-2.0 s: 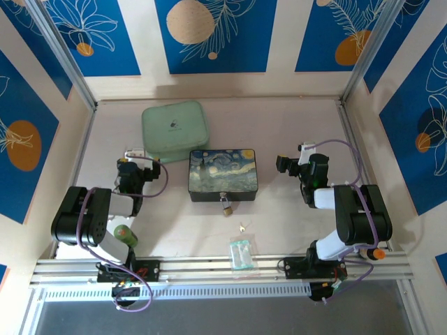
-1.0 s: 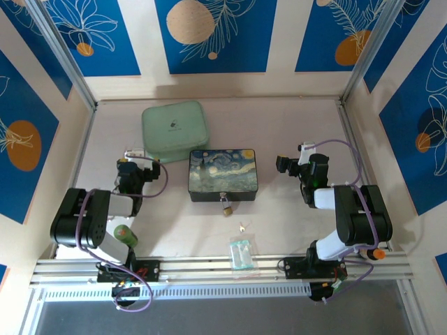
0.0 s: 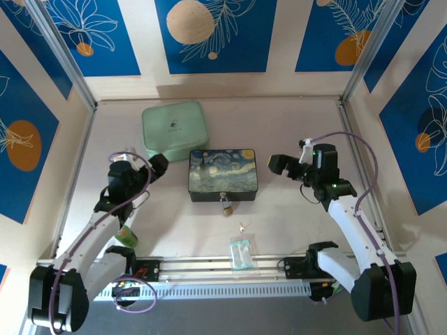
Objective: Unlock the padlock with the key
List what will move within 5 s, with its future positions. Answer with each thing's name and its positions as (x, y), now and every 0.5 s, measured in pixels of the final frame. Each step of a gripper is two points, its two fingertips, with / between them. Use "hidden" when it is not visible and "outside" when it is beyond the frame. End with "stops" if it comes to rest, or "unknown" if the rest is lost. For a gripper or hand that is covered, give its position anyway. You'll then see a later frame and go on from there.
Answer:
small brass key: (242, 228) (242, 228) hidden hidden hidden hidden (244, 221) (240, 215) (236, 209) (236, 196) (236, 185)
robot's left gripper: (148, 169)/(164, 158) (184, 192)/(202, 185) (193, 200)/(212, 194) (194, 200)/(212, 193) (194, 200)/(213, 193) (194, 200)/(213, 193) (205, 202)/(220, 196) (222, 207)/(232, 200) (230, 205)/(232, 203) (229, 199)/(229, 199) (230, 186)/(231, 186)
robot's right gripper: (272, 160)/(292, 165) (245, 207)/(262, 206) (239, 226)/(252, 225) (240, 227)/(247, 226) (242, 230)/(247, 229) (244, 228)/(246, 228) (250, 224)/(251, 224) (243, 215)/(243, 215) (237, 211)/(237, 211) (233, 202)/(249, 204) (240, 183)/(243, 182)

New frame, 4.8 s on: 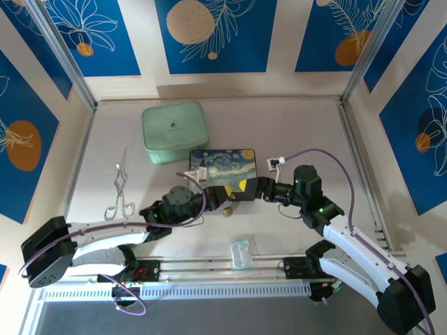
small brass key: (238, 182) (234, 189) (233, 192) (234, 194) (239, 197) (242, 203) (241, 208) (243, 211) stops
brass padlock: (226, 207) (226, 207) (226, 207) (226, 207) (226, 207) (227, 207) (228, 207) (229, 207) (231, 205) stops
robot's left gripper: (229, 189)/(230, 189) (233, 185)/(233, 185) (235, 184)/(235, 184) (226, 180)/(233, 183) (211, 193)/(227, 194) (213, 205)/(227, 205) (224, 206)/(231, 205) (229, 206)/(231, 205) (231, 205)/(232, 205) (238, 200)/(239, 199) (232, 205)/(233, 204)
robot's right gripper: (240, 184)/(248, 185) (235, 190)/(236, 188) (234, 192)/(234, 191) (235, 192)/(235, 192) (246, 199)/(246, 199) (245, 208)/(245, 208) (244, 210)/(245, 210) (248, 214)/(248, 214) (248, 218)/(248, 218) (245, 214)/(245, 215) (247, 213)/(247, 214)

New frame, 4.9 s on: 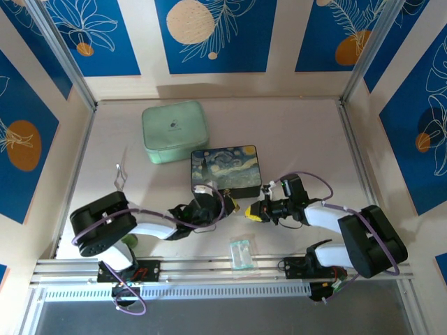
small brass key: (243, 212) (245, 212) (248, 211) (245, 215) (241, 219) (238, 223) (237, 218) (236, 215) (237, 213) stops
robot's left gripper: (233, 203)/(234, 203) (229, 208)/(231, 207) (224, 207)/(234, 205) (226, 211)/(234, 210) (224, 212)/(227, 212) (228, 212)/(230, 212) (231, 209)/(233, 208) (232, 206)/(233, 205) (232, 206)/(234, 205) stops
robot's right gripper: (247, 213)/(247, 214) (250, 212)/(250, 212) (251, 215)/(252, 215) (252, 215)/(252, 215) (249, 218)/(250, 219) (242, 226)/(242, 226) (239, 220)/(239, 220) (239, 216)/(239, 216) (238, 215)/(238, 215) stops

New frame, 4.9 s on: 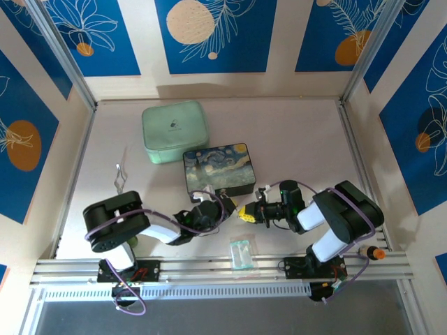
robot's right gripper: (239, 213)/(239, 213) (240, 211)/(240, 211) (241, 210)/(241, 210) (241, 206)/(241, 206) (241, 204)/(241, 204) (242, 202)/(243, 206) (246, 199)/(249, 206) (247, 202)/(264, 200) (240, 219)/(246, 213) (236, 218)/(241, 213) (237, 216)/(239, 215)

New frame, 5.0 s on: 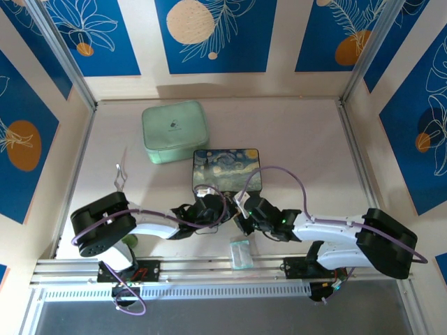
small brass key: (237, 216) (237, 212) (236, 213) (235, 218) (229, 220) (225, 218) hidden hidden hidden hidden hidden
Starry Night tin box: (227, 174) (228, 172) (226, 174) (225, 174) (223, 175) (218, 172) (217, 171) stops
robot's left gripper: (235, 209)/(236, 208) (236, 206)/(237, 205) (233, 209)/(234, 208) (231, 211)/(233, 210) (225, 211)/(227, 211) (221, 209)/(223, 209) (219, 207)/(224, 207) (216, 207)/(219, 207) (211, 206)/(217, 208) (210, 207)/(219, 210) (213, 210)/(218, 211)
robot's right gripper: (237, 216)/(239, 215) (239, 212)/(242, 211) (239, 213)/(244, 212) (244, 203)/(260, 202) (244, 185)/(261, 188) (240, 181)/(257, 183) (239, 179)/(255, 181) stops

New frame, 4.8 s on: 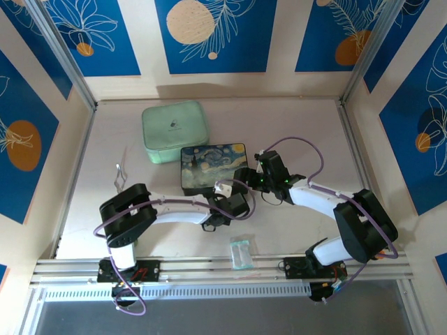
robot's left gripper: (213, 210)/(220, 212) (210, 211)/(214, 212) (210, 211)/(216, 214) (205, 208)/(220, 215) (208, 206)/(228, 212) (189, 190)/(211, 192) (180, 170)/(202, 174) (179, 169)/(201, 174) (177, 167)/(201, 174) (195, 162)/(209, 180) (199, 169)/(208, 189)
robot's right gripper: (237, 178)/(252, 182) (237, 178)/(252, 181) (236, 178)/(252, 181) (236, 178)/(252, 182) (238, 180)/(255, 184) (235, 195)/(253, 195) (216, 212)/(231, 209) (210, 207)/(220, 205) (212, 206)/(215, 205) stops

